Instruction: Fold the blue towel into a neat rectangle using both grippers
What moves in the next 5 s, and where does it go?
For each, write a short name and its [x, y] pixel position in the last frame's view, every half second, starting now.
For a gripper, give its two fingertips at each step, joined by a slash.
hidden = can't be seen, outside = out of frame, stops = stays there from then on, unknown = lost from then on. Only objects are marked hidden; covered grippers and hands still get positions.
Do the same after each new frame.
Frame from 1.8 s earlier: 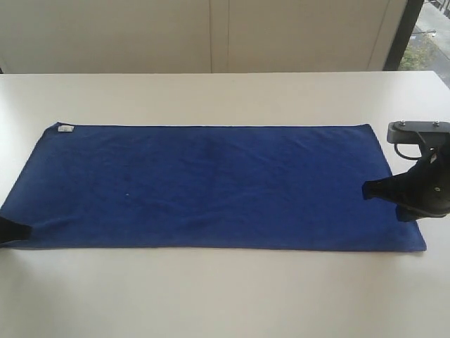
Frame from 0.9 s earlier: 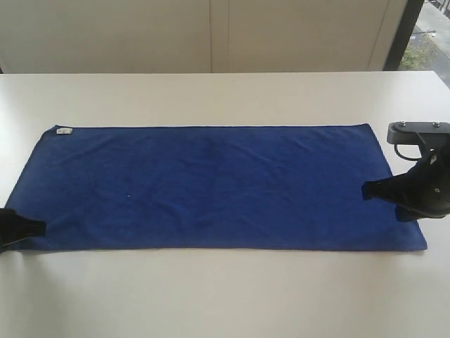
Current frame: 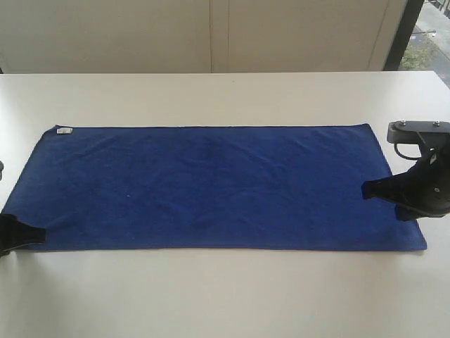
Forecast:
robot's left gripper: outside/[23, 244] outside/[29, 240] outside/[13, 205] [2, 236]/[22, 233] outside/[0, 234] outside outside/[2, 243] outside/[6, 243] outside/[15, 215] outside/[27, 236] outside/[25, 240]

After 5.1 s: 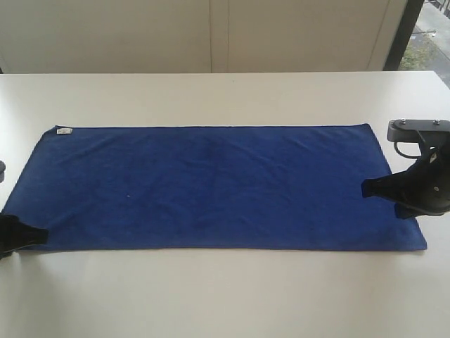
robot's left gripper: outside/[25, 240] outside/[18, 201] outside outside outside [21, 157]/[23, 157] [17, 114]/[17, 111] outside outside outside outside
robot's right gripper: [401, 214]/[401, 214] [401, 213]/[401, 213] [401, 213]/[401, 213] [401, 213]/[401, 213] [400, 213]/[400, 213] [400, 213]/[400, 213] [399, 212]/[400, 212] [399, 212]/[399, 212] [398, 215]/[398, 215] [398, 214]/[398, 215] [404, 165]/[404, 166]

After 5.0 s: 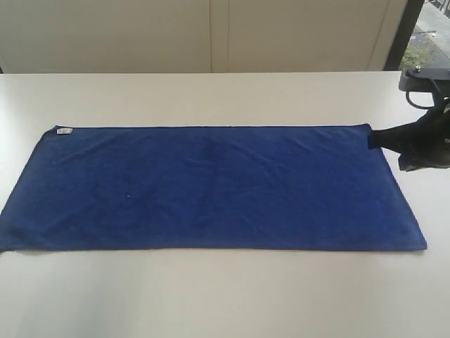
blue towel: [210, 189] [210, 189] [210, 189] [210, 189] [210, 189] [210, 189] [210, 189] [210, 189] [210, 189] [210, 189] [223, 190]
robot's right gripper: [404, 165]/[404, 166] [378, 164]/[400, 165] [375, 171]/[403, 171] [378, 162]/[406, 163] [370, 177]/[397, 178] [377, 178]/[391, 179] [371, 178]/[395, 179] [367, 180]/[395, 183] [363, 182]/[390, 184] [369, 183]/[384, 184] [383, 185]/[384, 185]

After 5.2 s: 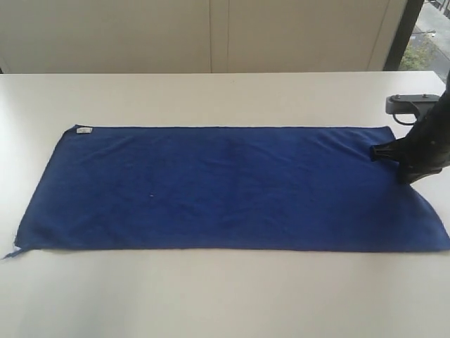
blue towel: [229, 190] [268, 190] [278, 189] [276, 183] [257, 179] [223, 178] [200, 174] [193, 188] stops
robot's right gripper: [402, 186]/[404, 186] outside outside outside [382, 90]/[383, 89] [293, 65]/[294, 65] [210, 52]/[211, 52] [143, 113]/[144, 113] [117, 149]/[118, 149] [105, 173]/[118, 167] [81, 150]/[109, 139]

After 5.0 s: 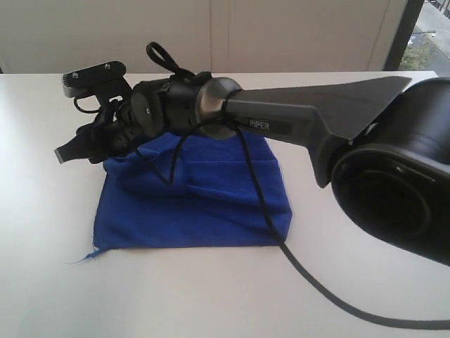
blue towel: [193, 189] [193, 189] [193, 189] [193, 189] [193, 189] [207, 186] [222, 185] [227, 193] stops
robot's right gripper: [81, 150]/[109, 139] [147, 143]/[158, 138] [213, 133]/[214, 132] [240, 132]/[240, 132] [236, 142]/[236, 142] [262, 144]/[262, 144] [285, 165]/[285, 165] [292, 175]/[292, 175] [239, 140]/[239, 140] [167, 195]/[167, 195] [152, 206]/[152, 206]

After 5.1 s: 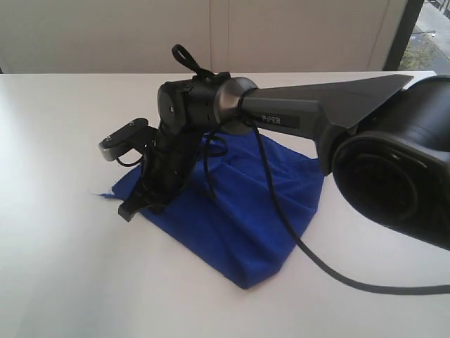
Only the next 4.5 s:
blue towel: [228, 196] [215, 193] [206, 186] [202, 182] [202, 182] [202, 182] [210, 184] [224, 191] [230, 194] [230, 194]
robot's right gripper: [153, 211]/[153, 210] [139, 190]/[139, 190] [130, 165]/[131, 165] [128, 141]/[128, 141] [212, 145]/[212, 145] [273, 175]/[273, 175] [287, 191]/[287, 191] [307, 217]/[307, 217] [303, 187]/[303, 187] [294, 189]/[295, 189]

